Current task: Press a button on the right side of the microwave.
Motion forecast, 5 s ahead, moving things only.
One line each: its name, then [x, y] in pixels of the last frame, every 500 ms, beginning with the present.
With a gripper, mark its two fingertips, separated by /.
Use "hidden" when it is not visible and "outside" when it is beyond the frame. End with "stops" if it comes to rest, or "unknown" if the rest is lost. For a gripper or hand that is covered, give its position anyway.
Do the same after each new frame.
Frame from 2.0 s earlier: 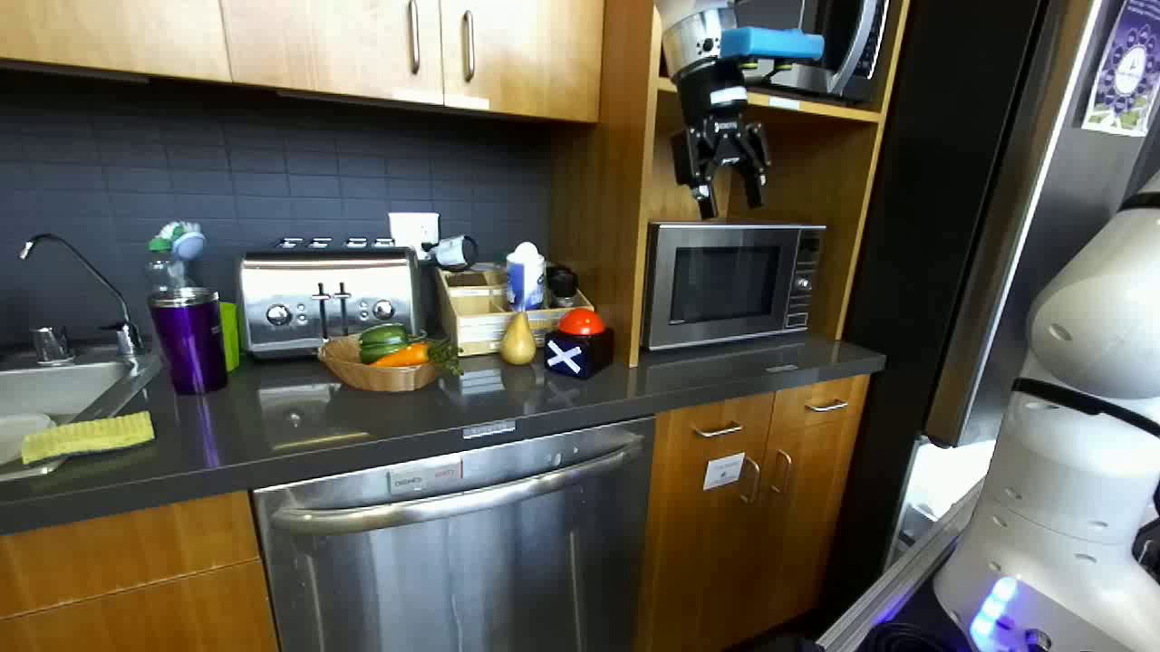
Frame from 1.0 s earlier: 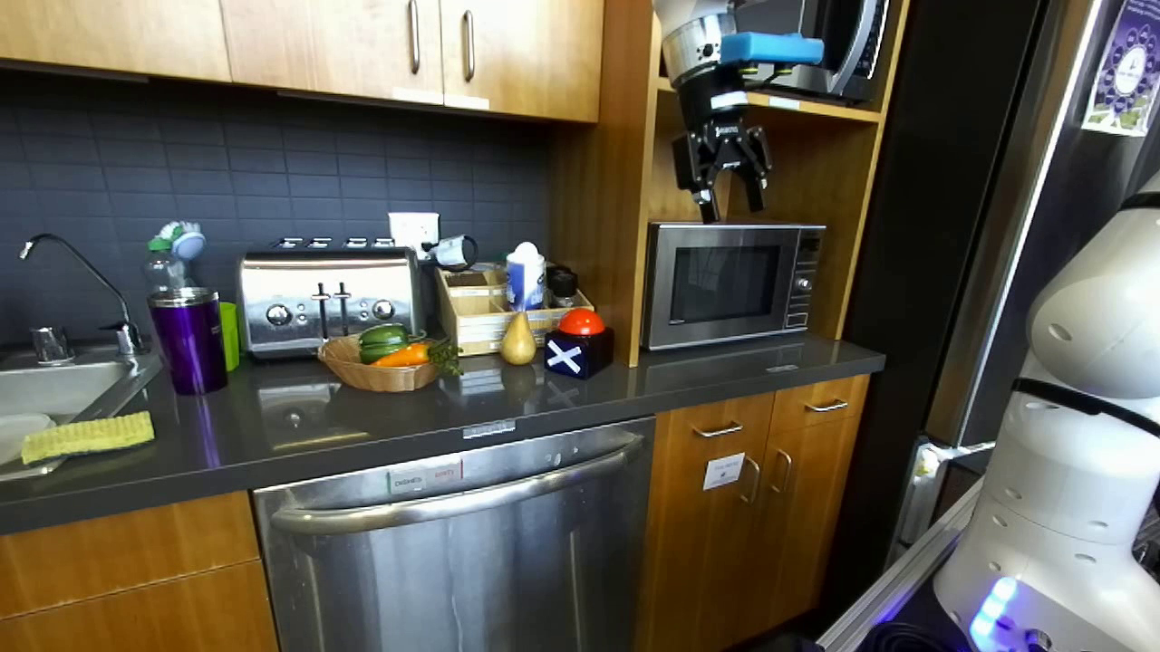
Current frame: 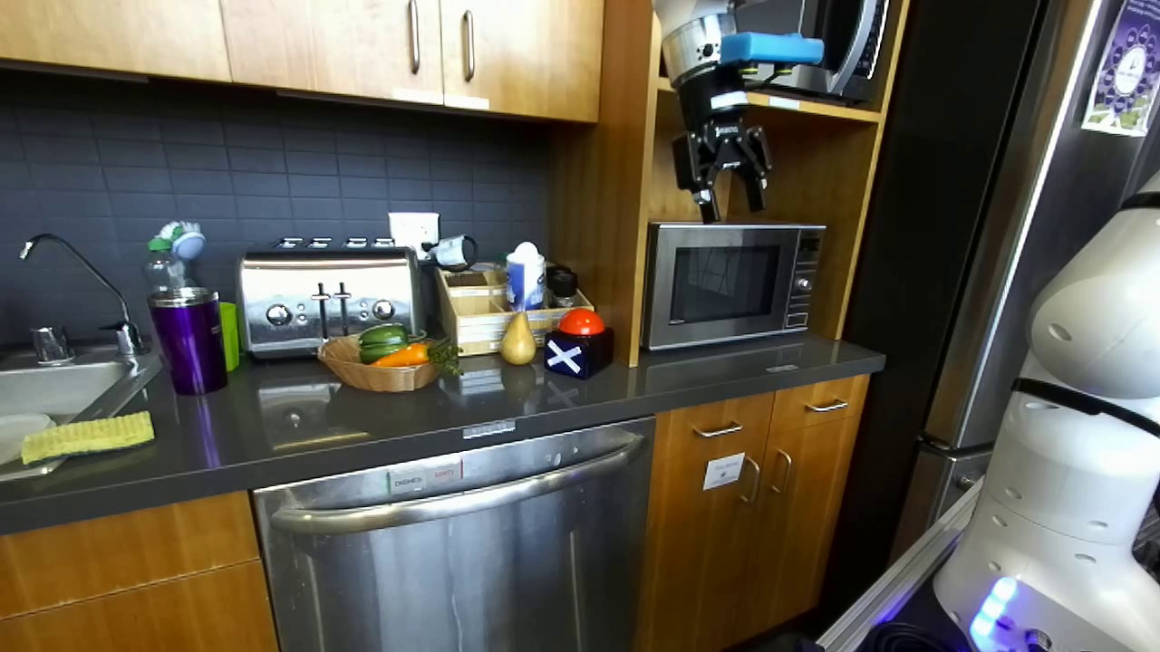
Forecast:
gripper: [756, 212]/[713, 223] [756, 212]/[713, 223] [756, 212]/[713, 223] [756, 213]/[713, 223] [758, 214]/[714, 224] [759, 216]/[716, 226] [762, 216]/[718, 225] [768, 219]/[722, 225] [784, 235]/[737, 238] [805, 250]/[756, 252] [823, 257]/[771, 253]

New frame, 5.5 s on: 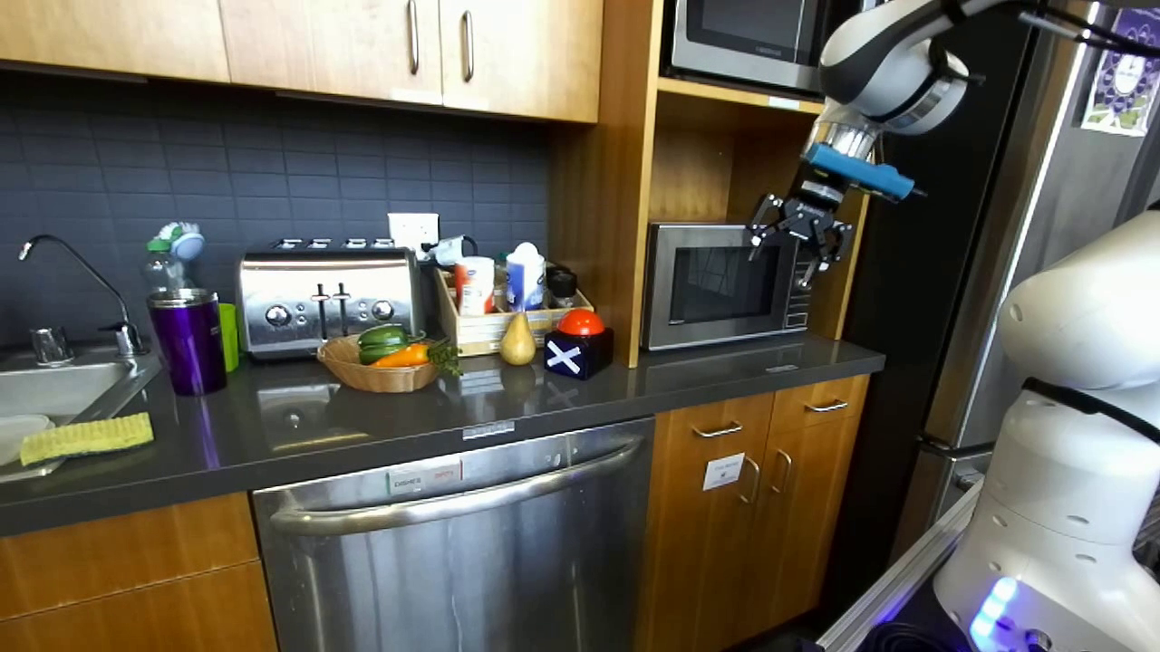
gripper: [804, 284]/[753, 265] [792, 304]/[748, 276] [812, 295]/[771, 266] [827, 293]/[787, 264] [840, 291]/[801, 263] [844, 296]/[805, 268] [836, 306]/[802, 274] [832, 312]/[801, 279] stops

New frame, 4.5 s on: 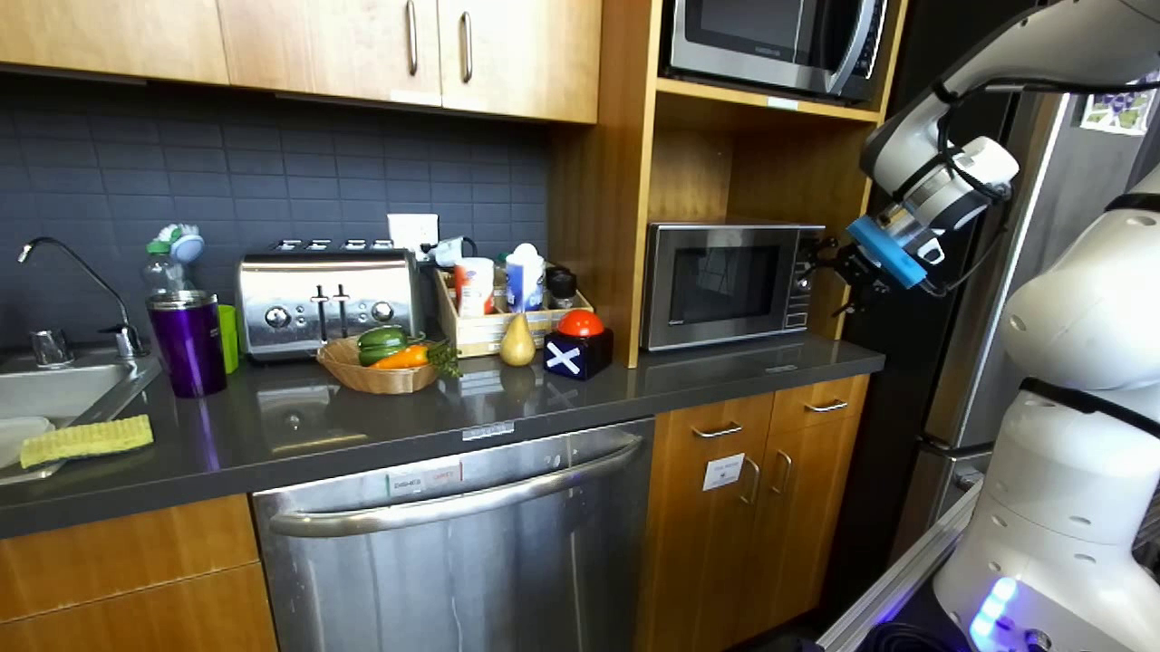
gripper: [833, 315]/[801, 283] [833, 315]/[801, 283] [828, 315]/[798, 281] [809, 311]/[783, 275] [814, 294]/[791, 258] [809, 301]/[789, 266] [808, 309]/[789, 275] [820, 299]/[802, 265] [824, 295]/[808, 261] [827, 298]/[810, 265] [828, 304]/[812, 271]

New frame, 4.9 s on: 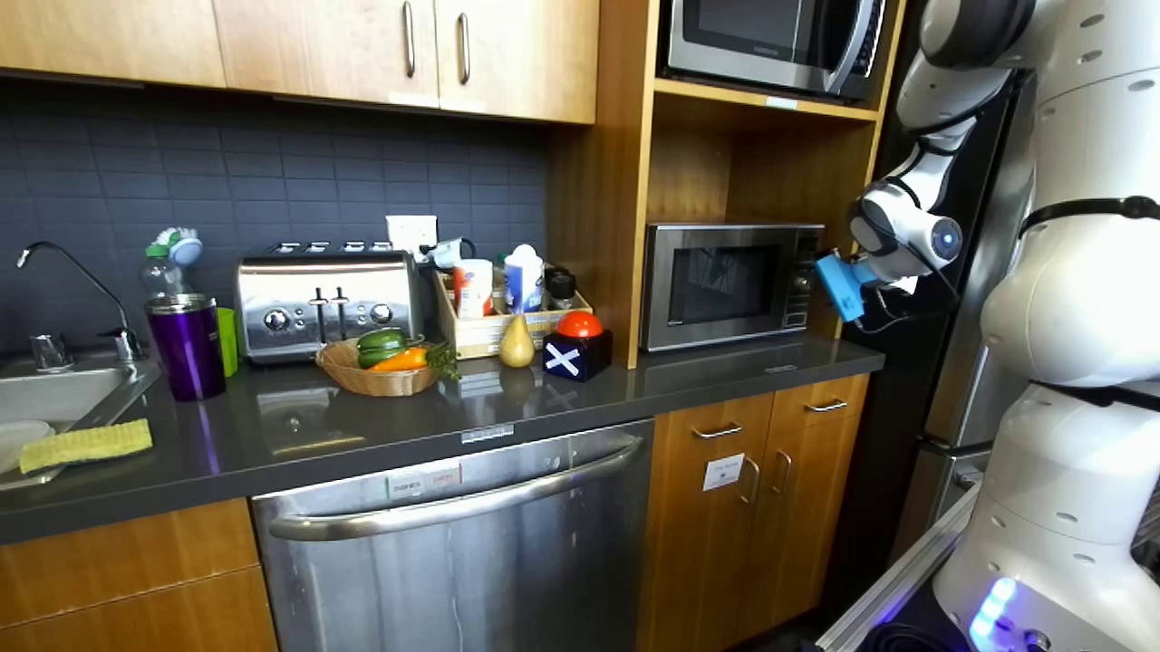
gripper: [829, 303]/[812, 270] [826, 306]/[810, 273] [822, 308]/[807, 274] [820, 304]/[806, 270] [814, 301]/[804, 274] [811, 300]/[801, 275] [811, 299]/[801, 274] [811, 299]/[802, 274] [807, 286]/[803, 277] stops

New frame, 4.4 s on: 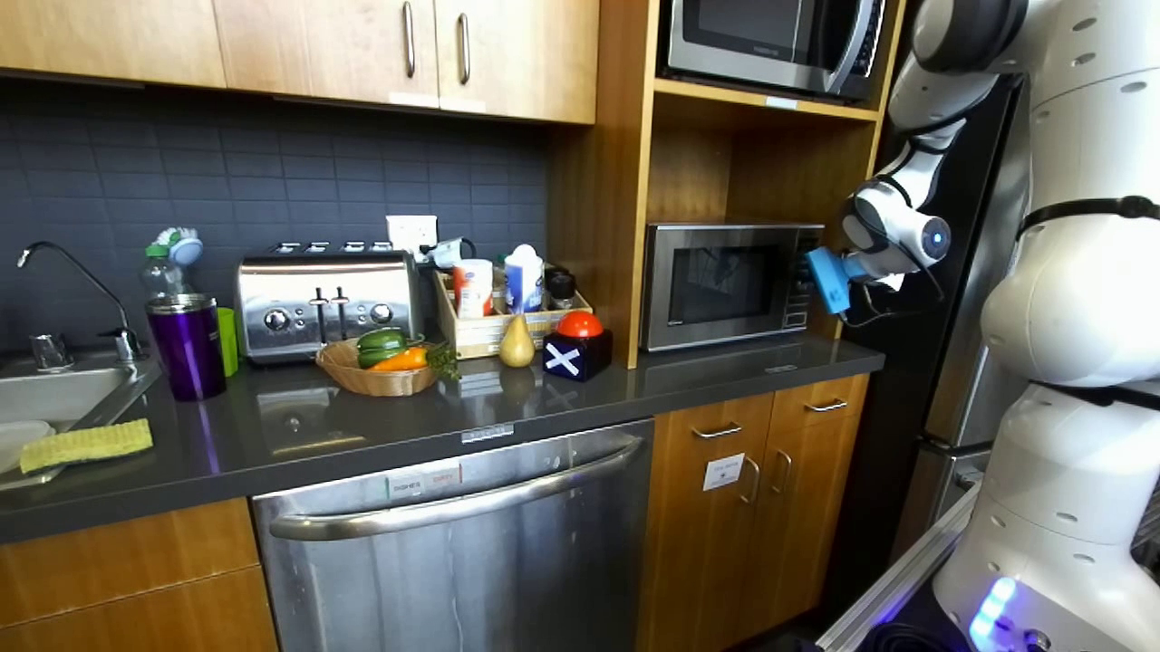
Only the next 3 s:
gripper: [805, 280]/[805, 280] [807, 281]/[807, 281] [817, 294]/[817, 293] [823, 307]/[823, 307] [799, 329]/[799, 328] [789, 368]/[788, 368] [793, 385]/[793, 385]

